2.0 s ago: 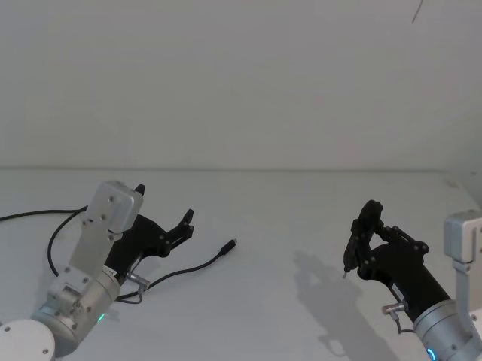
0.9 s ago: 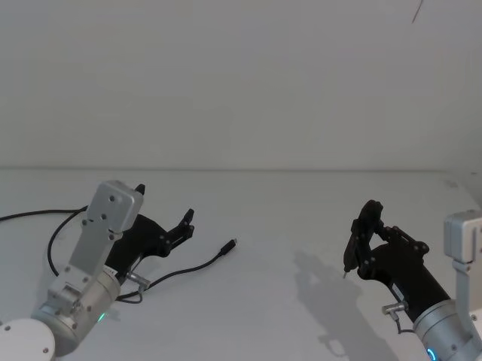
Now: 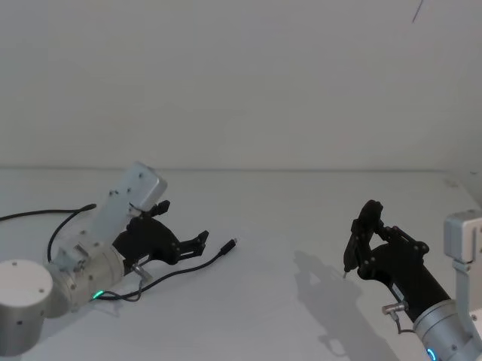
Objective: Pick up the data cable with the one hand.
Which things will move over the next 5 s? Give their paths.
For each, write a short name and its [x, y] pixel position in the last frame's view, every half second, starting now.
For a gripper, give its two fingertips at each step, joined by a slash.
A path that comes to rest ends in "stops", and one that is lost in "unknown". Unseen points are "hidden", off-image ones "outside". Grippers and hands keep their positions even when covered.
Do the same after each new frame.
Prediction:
left gripper: [168, 202]/[207, 232] [178, 215]/[211, 244] [180, 223]/[210, 253] [172, 234]/[203, 263] [166, 245]/[197, 273] [163, 246]/[195, 273] [162, 248]/[193, 274] [166, 253]/[190, 273] [172, 261]/[182, 271] [174, 265]/[177, 269] [179, 262]/[182, 267]

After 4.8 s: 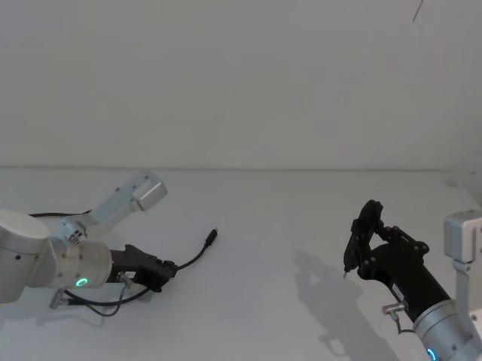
black data cable: [107, 257] [119, 252] [130, 247] [140, 243] [148, 239] [148, 239] stops
black test pen: [361, 236] [363, 218] [365, 200] [349, 191] [336, 183] [336, 177] [335, 172] [334, 167] stops
left gripper: [174, 265]/[177, 269] [187, 259]/[189, 264] [200, 253]/[201, 259] [210, 249]/[211, 255] [219, 246]/[219, 252] [220, 246]/[220, 252] [220, 246]/[220, 252] stops
right gripper: [356, 224]/[371, 216] [358, 207]/[374, 199] [360, 190]/[376, 183] [345, 181]/[360, 174] [332, 173]/[347, 166] [333, 168]/[348, 160] [334, 162]/[348, 155] [334, 158]/[348, 150] stops

